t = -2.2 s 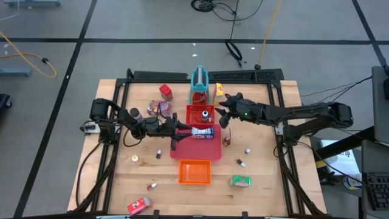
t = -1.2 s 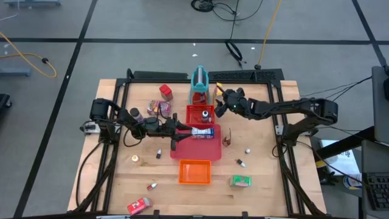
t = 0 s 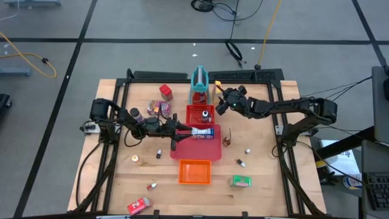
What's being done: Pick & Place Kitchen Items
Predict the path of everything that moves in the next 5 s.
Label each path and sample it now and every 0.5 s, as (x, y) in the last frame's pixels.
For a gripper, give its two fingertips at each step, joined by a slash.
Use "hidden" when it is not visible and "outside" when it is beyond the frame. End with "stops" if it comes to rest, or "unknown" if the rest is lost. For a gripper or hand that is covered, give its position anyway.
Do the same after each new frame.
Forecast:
yellow box: (217, 92) (217, 91) (216, 91) (216, 91) (219, 90) (214, 109) (211, 126) (211, 137) (212, 142) stops
robot's right gripper: (219, 96)/(225, 91) (216, 97)/(221, 92) (218, 94)/(218, 93) (218, 94)/(218, 94) (222, 95)/(222, 95) (220, 112)/(220, 112) (220, 130)/(220, 130) (220, 143)/(220, 143) (219, 145)/(219, 145) stops

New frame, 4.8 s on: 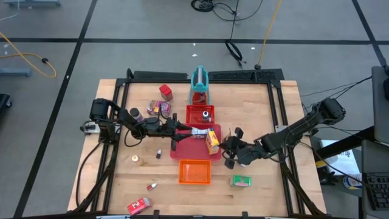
green box: (241, 181) (241, 181) (241, 181) (241, 181) (241, 181) (241, 181) (240, 181) (238, 178) (229, 170) (218, 160) (208, 150)
robot's right gripper: (218, 146)/(218, 146) (218, 148)/(219, 145) (221, 152)/(222, 148) (233, 172)/(232, 168) (238, 177)/(237, 173) (238, 178)/(238, 175) (238, 181)/(238, 177) (237, 178)/(237, 178) (229, 170)/(229, 170) (208, 156)/(208, 156) (200, 145)/(200, 145)

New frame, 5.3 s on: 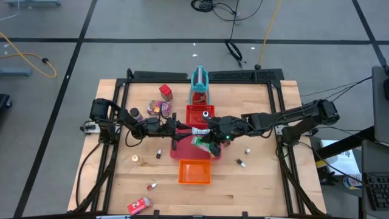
robot's right gripper: (201, 140)/(201, 140) (198, 140)/(198, 140) (197, 145)/(197, 144) (195, 144)/(196, 141) (198, 140)/(198, 136) (208, 140)/(209, 136) (224, 134)/(226, 131) (229, 134)/(232, 132) (230, 137)/(233, 135) (231, 137)/(231, 137) (230, 134)/(230, 134)

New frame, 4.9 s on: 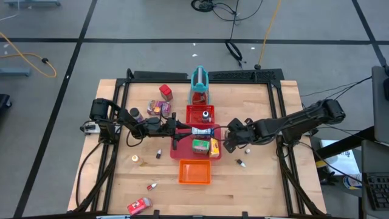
small brown packet: hidden hidden hidden (206, 153) (202, 168) (201, 172) (201, 168) stops
robot's right gripper: (230, 134)/(230, 134) (228, 130)/(228, 130) (219, 133)/(219, 133) (211, 150)/(211, 150) (207, 167)/(207, 167) (203, 169)/(203, 169) (202, 166)/(202, 164) (201, 161)/(201, 157) (207, 150)/(208, 148) (221, 140)/(221, 139) (236, 140)/(237, 139)

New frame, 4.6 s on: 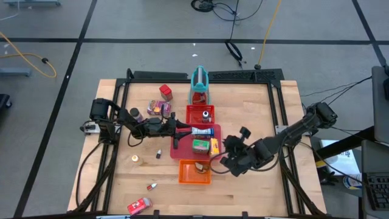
tiny white-capped bottle: hidden hidden (247, 151) (247, 151) (247, 151) (247, 151) hidden hidden hidden hidden (220, 113)
robot's right gripper: (224, 140)/(225, 139) (238, 142)/(239, 141) (247, 147)/(248, 147) (247, 149)/(251, 147) (245, 151)/(249, 149) (244, 151)/(248, 149) (244, 150)/(247, 149) (245, 150)/(246, 149) (241, 140)/(243, 139) (227, 122)/(228, 121) (215, 111)/(216, 110)

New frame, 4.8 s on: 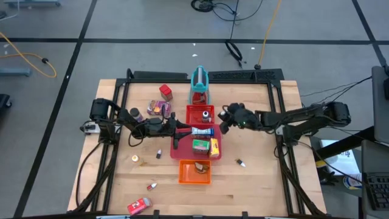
tiny white-capped bottle: (222, 113) (218, 112) (214, 110) (210, 109) (210, 109) (207, 110) (200, 112) stops
robot's right gripper: (218, 114)/(220, 113) (210, 111)/(211, 110) (207, 110)/(209, 108) (207, 110)/(209, 108) (206, 111)/(208, 109) (205, 111)/(207, 108) (207, 109)/(209, 105) (217, 124)/(219, 120) (223, 154)/(224, 149) (232, 164)/(233, 160) (236, 162)/(238, 158)

